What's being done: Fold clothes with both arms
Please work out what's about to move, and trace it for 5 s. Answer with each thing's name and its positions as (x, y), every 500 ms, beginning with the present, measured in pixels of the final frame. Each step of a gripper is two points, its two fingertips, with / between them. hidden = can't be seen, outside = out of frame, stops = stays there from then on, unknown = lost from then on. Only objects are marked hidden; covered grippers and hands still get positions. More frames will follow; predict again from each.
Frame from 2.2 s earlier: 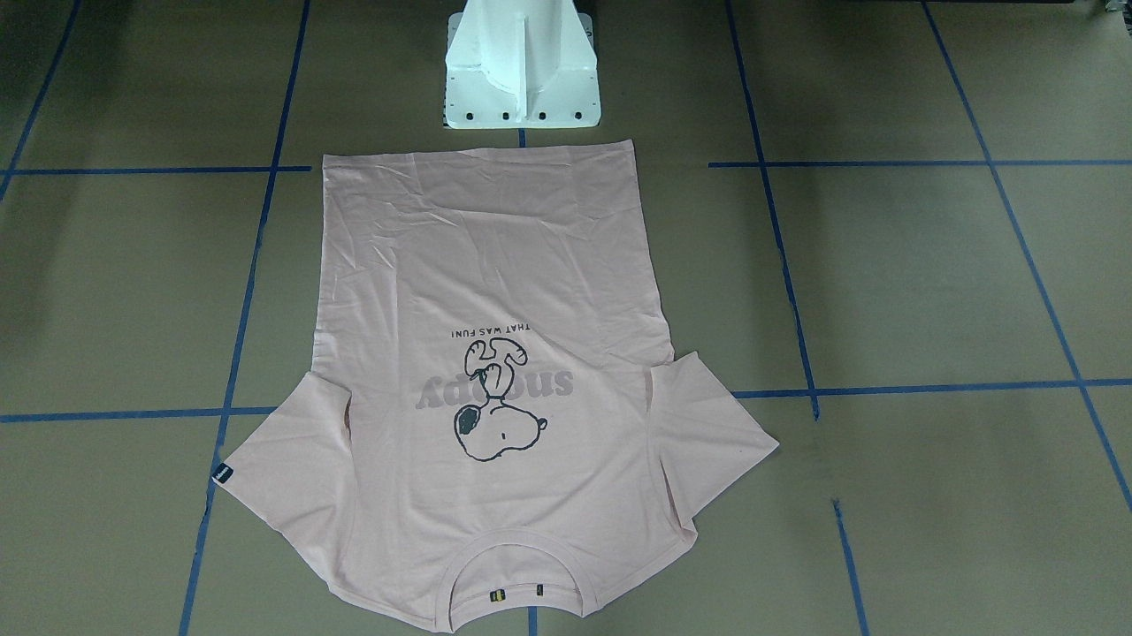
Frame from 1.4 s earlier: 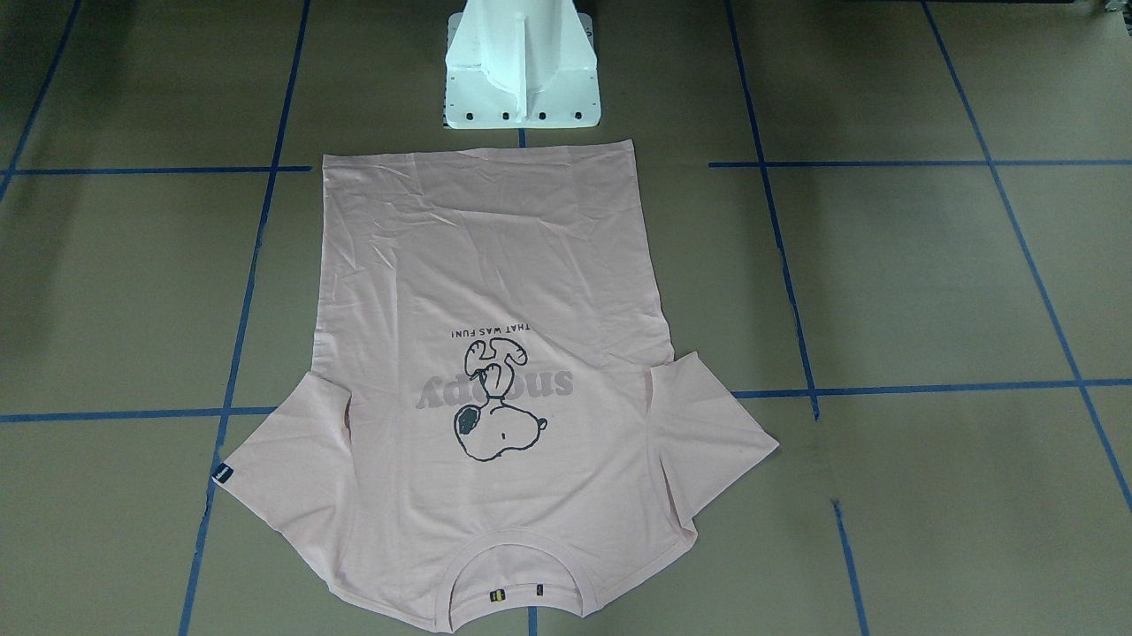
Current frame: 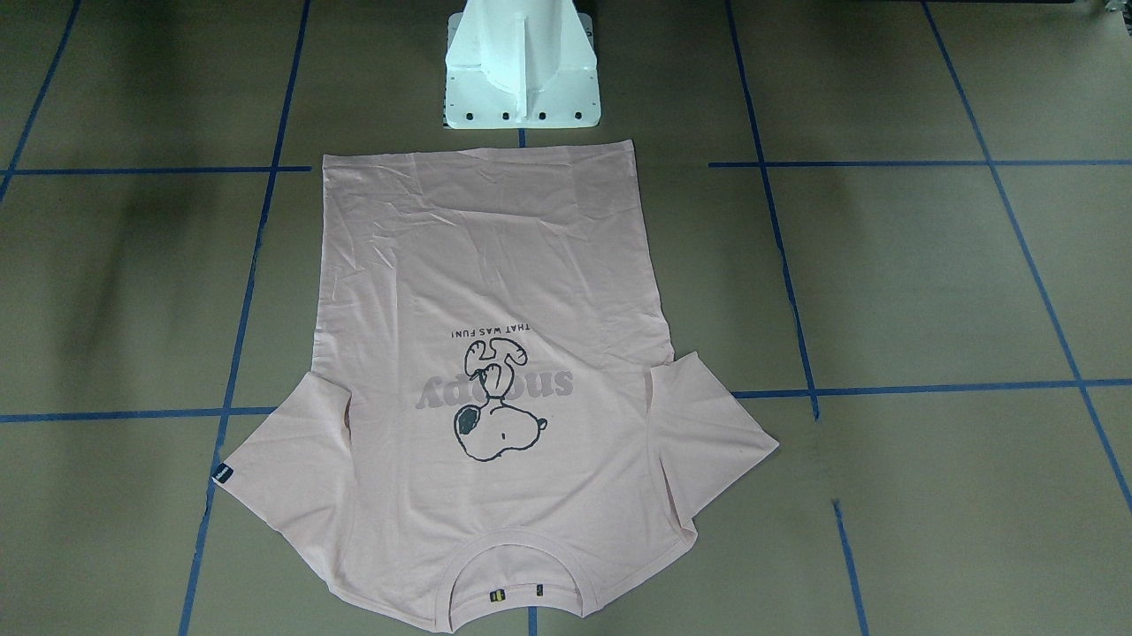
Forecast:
robot's left gripper: outside outside outside outside outside outside outside outside outside outside (1119, 369)/(1032, 333)
robot's right gripper: outside (186, 485)/(104, 499) (250, 486)/(186, 494) (254, 479)/(199, 485) (246, 474)/(197, 479) (235, 477)/(219, 478) (241, 473)/(240, 473) (321, 452)/(320, 452) (409, 450)/(404, 450) (430, 456)/(372, 457) (293, 478)/(206, 496)

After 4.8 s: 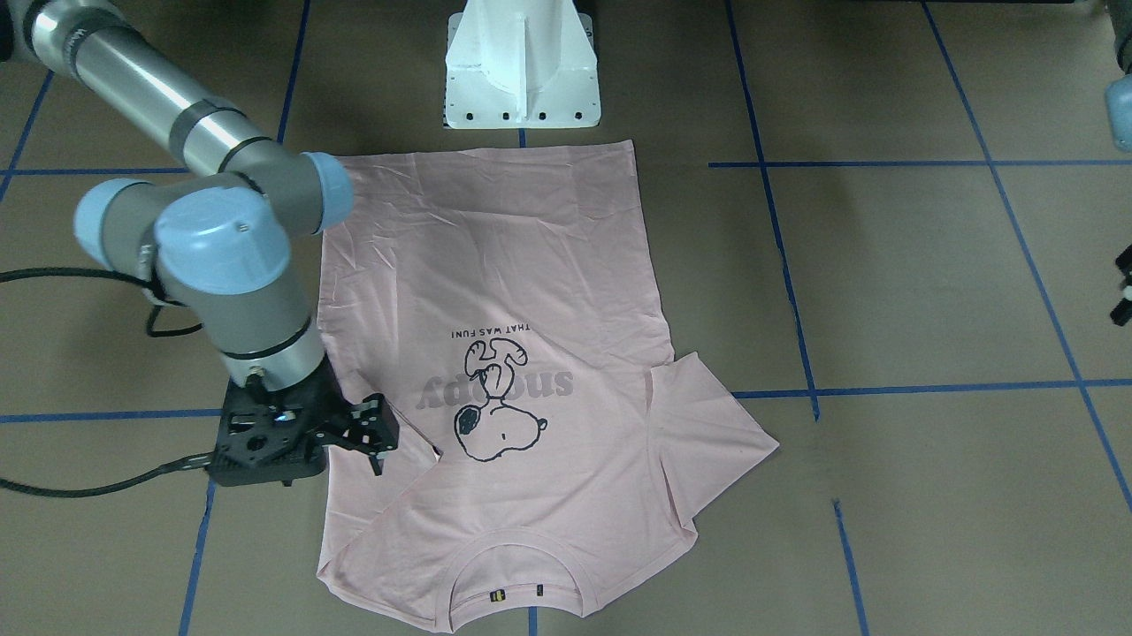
robot's left gripper: outside/(1120, 323) (1000, 382)/(928, 358) (850, 415)/(807, 412) (812, 444)/(774, 447) (797, 450)/(760, 452) (787, 451)/(759, 452) (778, 450)/(758, 450) (771, 447)/(755, 448) (760, 444)/(759, 444) (726, 424)/(725, 424) (659, 424)/(658, 424)
robot's right gripper: (377, 470)/(295, 480) (137, 472)/(43, 500) outside outside outside stops

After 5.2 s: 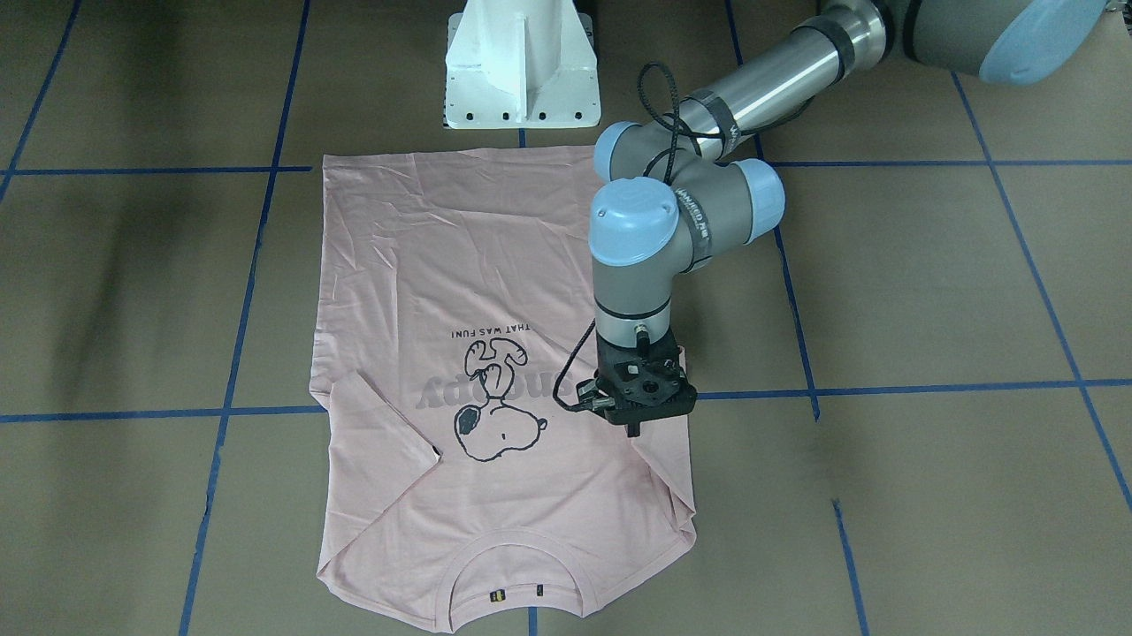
robot's left gripper: (633, 433)/(632, 433) (610, 444)/(609, 444) (613, 410)/(568, 413) (641, 325)/(572, 317) (622, 217)/(561, 201) (616, 152)/(564, 144) (625, 140)/(592, 140) (630, 145)/(600, 145) (633, 146)/(605, 147) (620, 147)/(616, 147) (618, 147)/(617, 147)
robot's right gripper: outside outside outside (163, 303)/(89, 319) (293, 187)/(231, 194) (355, 138)/(301, 144) (363, 125)/(310, 132) stops

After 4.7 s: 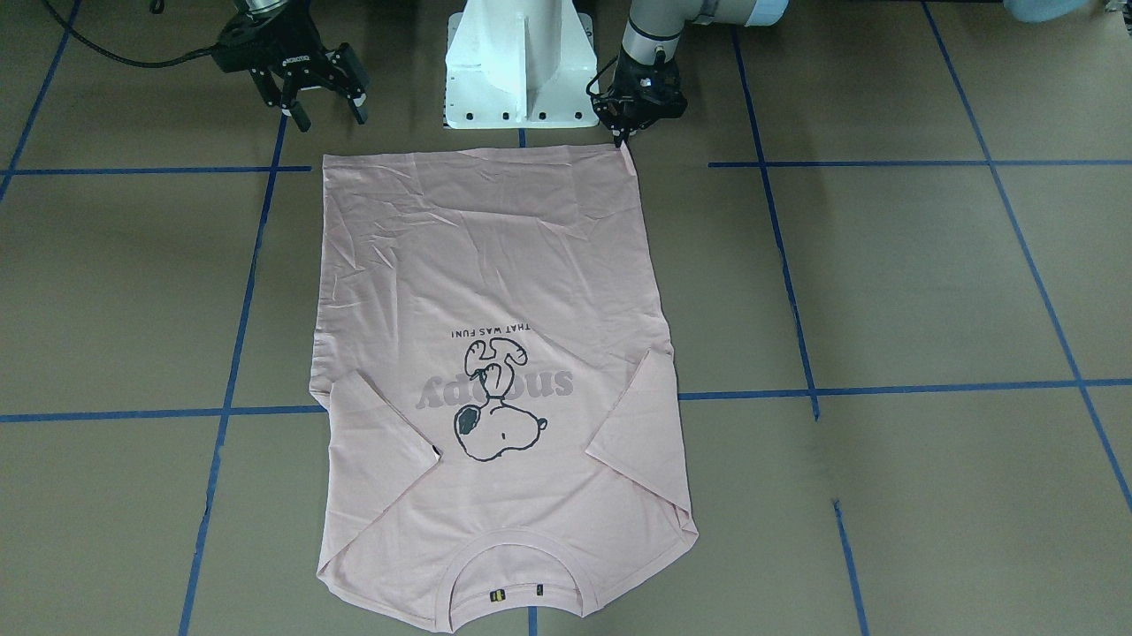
pink Snoopy T-shirt: (501, 382) (501, 382) (501, 382) (501, 382) (501, 382) (501, 382) (501, 382) (501, 371) (503, 303) (505, 266) (509, 319)
robot's left gripper: (619, 147)/(617, 147) (617, 146)/(616, 146) (618, 150)/(617, 150) (618, 151)/(617, 151) (619, 152)/(618, 152) (619, 153)/(618, 153) (619, 153)/(618, 153) (621, 135)/(620, 135) (648, 44)/(647, 44) (659, 34)/(658, 34) (674, 137)/(673, 137)
robot's right gripper: (363, 124)/(311, 131) (354, 134)/(304, 138) (336, 156)/(297, 156) (339, 168)/(308, 168) (352, 170)/(321, 170) (351, 166)/(323, 166) (338, 168)/(337, 168) (338, 158)/(337, 158) (331, 59)/(329, 59) (327, 23)/(326, 23) (351, 122)/(350, 122)

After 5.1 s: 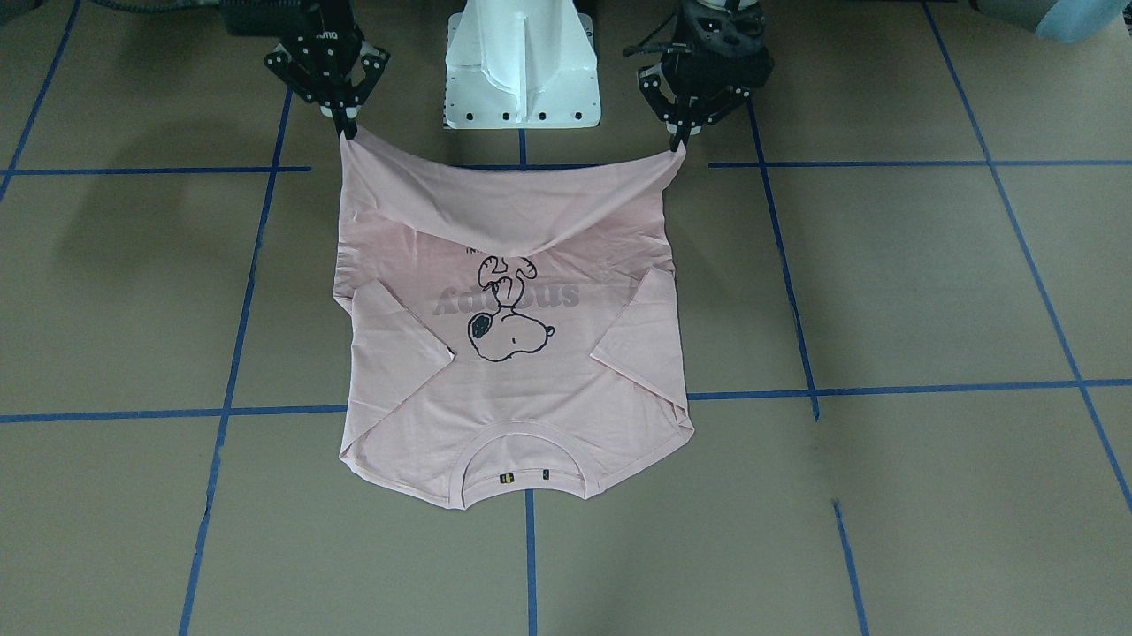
pink Snoopy T-shirt: (509, 325) (514, 347) (518, 368) (518, 369) (518, 371) (518, 373) (518, 373) (518, 373) (518, 372) (518, 371) (548, 382)
robot's left gripper: (677, 149)/(675, 149) (694, 238)/(692, 238) (715, 339)/(713, 339) (721, 420)/(714, 419) (768, 426)/(699, 415) (748, 327)/(684, 314) (695, 268)/(652, 263) (683, 261)/(647, 258) (668, 258)/(651, 256) (658, 252)/(655, 252) (676, 263)/(676, 262)
robot's right gripper: (351, 137)/(350, 137) (341, 257)/(340, 257) (327, 368)/(325, 368) (328, 465)/(305, 461) (344, 471)/(274, 466) (344, 447)/(266, 448) (343, 440)/(265, 441) stops

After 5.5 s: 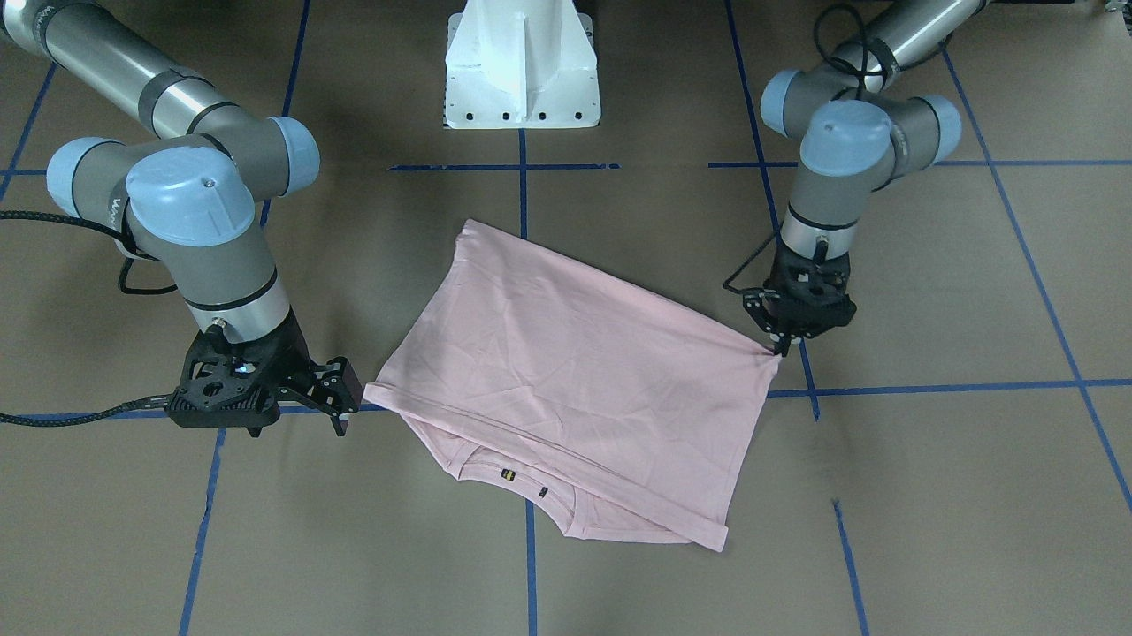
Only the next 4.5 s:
pink Snoopy T-shirt: (577, 392) (635, 444) (651, 459) stops
robot's left gripper: (777, 351)/(776, 351) (839, 521)/(839, 521) (864, 587)/(854, 585) (908, 573)/(840, 559) (915, 565)/(833, 547) (917, 556)/(835, 538) stops
robot's right gripper: (341, 432)/(263, 433) (345, 431)/(267, 432) (362, 428)/(286, 427) (450, 400)/(392, 393) (506, 356)/(458, 345) (531, 336)/(492, 326) (530, 334)/(492, 324) (532, 332)/(494, 322) (530, 334)/(494, 324) (518, 336)/(507, 332)

